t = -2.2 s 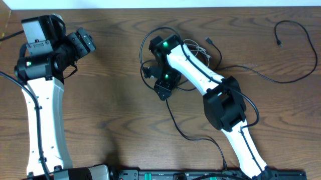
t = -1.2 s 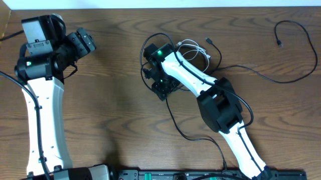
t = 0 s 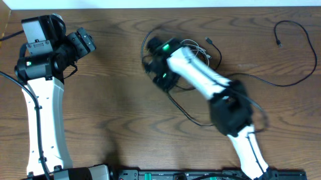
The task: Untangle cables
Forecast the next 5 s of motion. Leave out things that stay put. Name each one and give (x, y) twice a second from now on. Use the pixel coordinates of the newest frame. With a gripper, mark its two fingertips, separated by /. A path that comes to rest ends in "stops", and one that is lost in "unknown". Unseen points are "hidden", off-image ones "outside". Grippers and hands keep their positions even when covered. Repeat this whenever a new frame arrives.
long black cable: (239, 85) (247, 62) (278, 67) (280, 73) stops
short black cable: (204, 69) (208, 71) (225, 71) (238, 75) stops
white cable: (194, 55) (196, 56) (205, 58) (209, 58) stops
robot's right gripper: (166, 87)/(166, 87) (257, 16)/(257, 16) outside outside (310, 25)/outside (273, 28)/(291, 30) (248, 38)/(262, 41) (237, 50)/(246, 53) (237, 56)/(246, 59) (237, 59)/(246, 62) (242, 58)/(253, 61)

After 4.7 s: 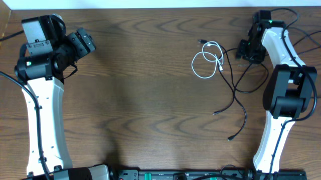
long black cable: (280, 73) (280, 73) (280, 73) (282, 74) (293, 65) (299, 63) (300, 65) (300, 65) (300, 65) (301, 55) (302, 38)
robot's right gripper: (237, 57)/(248, 61) (242, 63)/(253, 67) (243, 66)/(252, 70) (249, 70)/(249, 70) (294, 39)/(294, 39) outside outside (288, 56)/(310, 65) (274, 67)/(288, 72) (286, 65)/(286, 65) outside

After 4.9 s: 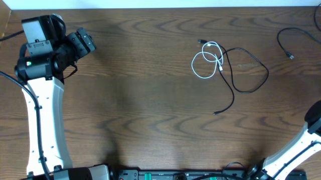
long black cable: (302, 36) (302, 48) stops
short black cable: (237, 74) (237, 74) (237, 74) (237, 74) (237, 74) (237, 74) (226, 58) (213, 37) (205, 46) (197, 54) (197, 57)
white cable: (209, 59) (209, 59) (209, 59) (209, 59) (209, 59) (209, 58) (210, 42) (212, 24) (204, 46) (196, 69) (190, 87)
robot's right gripper: outside outside (306, 28)/outside (230, 37)/(250, 33) (210, 55)/(223, 51) (207, 50)/(207, 50) outside outside (198, 30)/(198, 30) (197, 44)/(197, 44) (184, 78)/(184, 78)

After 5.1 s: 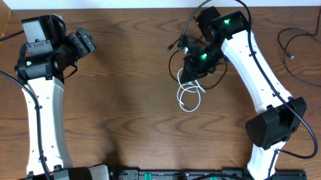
short black cable: (197, 57) (194, 56) (194, 55) (194, 55) (194, 55) (196, 54) (199, 54) (200, 55) (180, 55) (168, 53) (168, 52)
white cable: (190, 90) (180, 80) (186, 74) (190, 71) (191, 72) (194, 72) (199, 73) (201, 77) (188, 70) (229, 61) (284, 48)
robot's left gripper: (70, 51)/(91, 38) (70, 51)/(91, 38) (70, 50)/(91, 38) (118, 57)/(133, 51) (156, 72)/(169, 64) (169, 73)/(181, 64) (178, 79)/(187, 74) (186, 85)/(192, 82) (154, 66)/(154, 65) (140, 66)/(140, 66) (139, 68)/(140, 68)
robot's right gripper: (181, 82)/(181, 82) (177, 64)/(177, 64) (184, 57)/(184, 57) (194, 52)/(194, 52) (195, 52)/(195, 52) (195, 52)/(195, 52) (195, 52)/(195, 52) (196, 52)/(196, 52) (198, 52)/(198, 52) (263, 34)/(263, 34) outside

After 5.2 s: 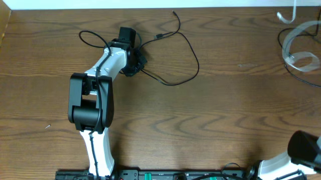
short black cable: (168, 53) (170, 54) (173, 55) (175, 58) (176, 61) (179, 46) (169, 47) (170, 46) (172, 45) (198, 40) (254, 50)
white cable: (300, 42) (295, 43) (294, 48) (297, 61) (299, 77) stops
robot's left gripper: (139, 68)/(140, 68) (144, 71)/(144, 71) (149, 73)/(150, 72) (155, 76)/(156, 76) (172, 46)/(173, 46) (167, 26)/(168, 26) (158, 19)/(158, 19) (157, 19)/(157, 18) (156, 19)/(157, 18) (131, 44)/(143, 31) (125, 44)/(139, 32)
robot's right gripper: outside (316, 4)/(316, 4) outside outside outside (246, 14)/(260, 9) (182, 32)/(189, 20) (164, 42)/(165, 37) (161, 38)/(161, 38) outside outside

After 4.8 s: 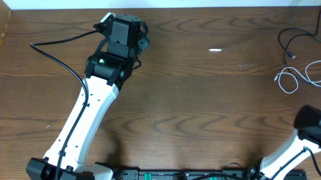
short black cable: (236, 46) (282, 57) (287, 60) (284, 68) (280, 76) stops
robot's left gripper: (126, 44)/(139, 32) (125, 45)/(139, 33) (125, 46)/(138, 34) (124, 46)/(139, 36) (117, 43)/(140, 39) (114, 44)/(141, 41) stops
robot's right gripper: outside outside outside (316, 26)/outside (262, 24)/(288, 25) (240, 31)/(270, 24) (245, 42)/(278, 32) (233, 42)/(264, 27) (231, 94)/(260, 82) (226, 107)/(253, 96) (226, 107)/(253, 96)

